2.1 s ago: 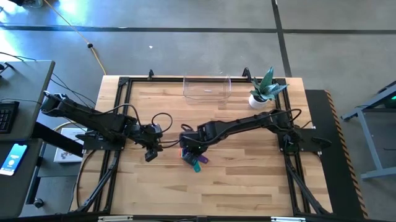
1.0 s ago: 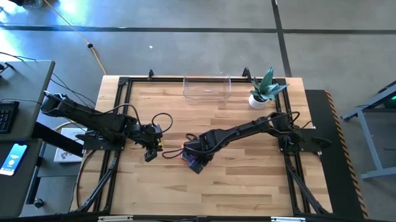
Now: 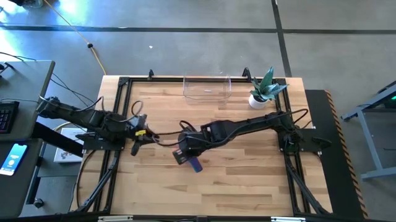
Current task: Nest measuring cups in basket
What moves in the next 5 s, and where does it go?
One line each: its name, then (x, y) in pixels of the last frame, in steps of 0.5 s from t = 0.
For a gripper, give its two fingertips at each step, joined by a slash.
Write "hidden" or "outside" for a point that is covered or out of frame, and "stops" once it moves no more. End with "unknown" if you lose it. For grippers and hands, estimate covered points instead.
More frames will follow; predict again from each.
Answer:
purple measuring cup: (191, 160) (191, 160) (191, 160) (191, 160) (191, 160) (196, 155) (205, 147) (209, 142) stops
teal measuring cup: (191, 160) (191, 160) (191, 160) (191, 160) (191, 160) (195, 155) (204, 147) (209, 143) stops
orange measuring cup: (190, 160) hidden hidden hidden hidden hidden hidden hidden hidden (209, 143) (209, 143)
robot's right gripper: (184, 154)/(186, 153) (172, 167)/(174, 166) (173, 175)/(175, 174) (175, 168)/(177, 166) (179, 166)/(181, 165) (183, 160)/(185, 159) (195, 154)/(197, 153) (201, 150)/(202, 148) (197, 140)/(198, 138) (206, 135)/(208, 132) (218, 130)/(219, 128)

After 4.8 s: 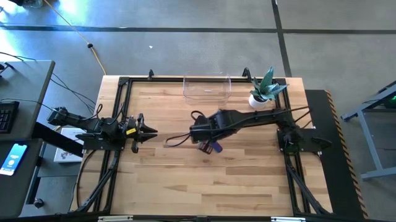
robot's right gripper: (209, 133)/(210, 130) (223, 134)/(225, 130) (215, 145)/(223, 134) (210, 143)/(220, 133) (208, 149)/(218, 139) (210, 149)/(218, 140) (211, 147)/(216, 142) (212, 145)/(215, 141) (212, 140)/(215, 136) (212, 135)/(215, 131) (209, 129)/(212, 125)

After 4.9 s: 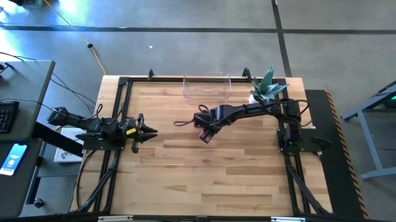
purple measuring cup: hidden hidden (207, 81) (209, 84) (210, 89) stops
teal measuring cup: hidden hidden (206, 83) (208, 85) (209, 91) stops
orange measuring cup: hidden hidden (203, 84) (206, 87) (207, 92) stops
robot's right gripper: (210, 130)/(213, 126) (207, 117)/(210, 113) (212, 91)/(214, 86) (214, 94)/(216, 90) (214, 96)/(216, 91) (214, 97)/(217, 89) (209, 90)/(215, 82) (217, 97)/(221, 88) (242, 118)/(243, 108) (248, 127)/(248, 116) (246, 130)/(246, 120)

